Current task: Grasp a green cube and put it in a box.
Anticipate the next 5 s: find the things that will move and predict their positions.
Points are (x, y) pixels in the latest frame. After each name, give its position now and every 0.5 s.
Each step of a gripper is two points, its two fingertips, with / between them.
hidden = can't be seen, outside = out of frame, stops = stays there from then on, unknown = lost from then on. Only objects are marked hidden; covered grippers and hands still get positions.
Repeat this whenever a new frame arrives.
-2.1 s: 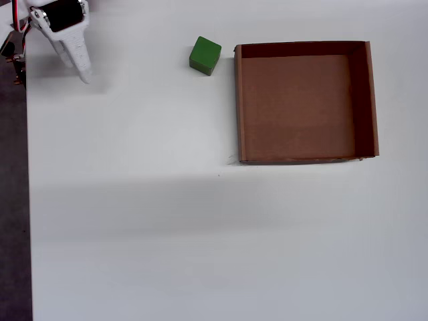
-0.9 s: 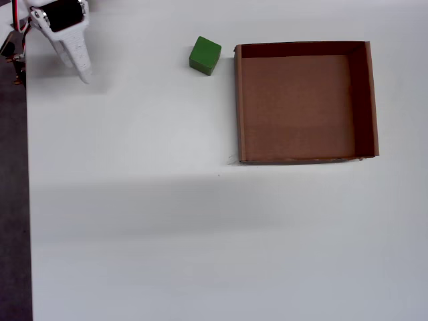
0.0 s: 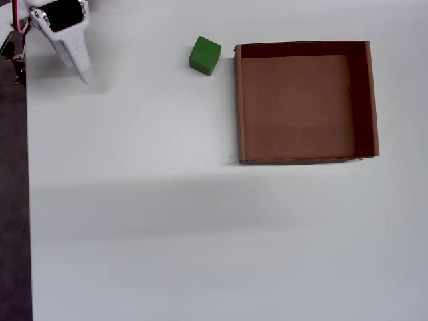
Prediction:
gripper: (72, 53)/(75, 63) (72, 53)/(75, 63) (71, 53)/(75, 62) (76, 76)/(81, 85) (139, 99)/(151, 100) (183, 84)/(197, 79) (194, 62)/(206, 56) (194, 59)/(211, 50) (194, 59)/(209, 48) (192, 68)/(207, 56) (196, 68)/(210, 55)

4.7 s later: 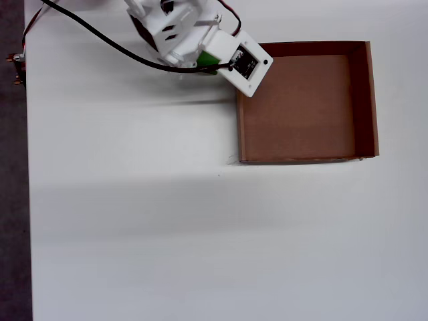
green cube: (207, 59) (208, 58) hidden hidden hidden hidden hidden hidden hidden (262, 64) hidden
gripper: (192, 71)/(207, 58) (201, 69)/(214, 54) (209, 75)/(221, 60) (212, 73)/(223, 59) (214, 74)/(223, 63) (211, 72)/(218, 64) (211, 72)/(216, 66) (209, 63)/(214, 57) (226, 51)/(233, 44) (253, 63)/(260, 56) (272, 91)/(279, 85)

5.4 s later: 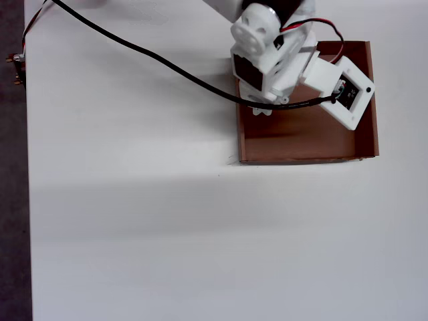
gripper: (278, 102)/(285, 95) (277, 93)/(283, 87) (278, 89)/(284, 83) (275, 90)/(286, 80) (132, 64)/(148, 65) (67, 36)/(78, 45) (69, 48)/(77, 57) stops

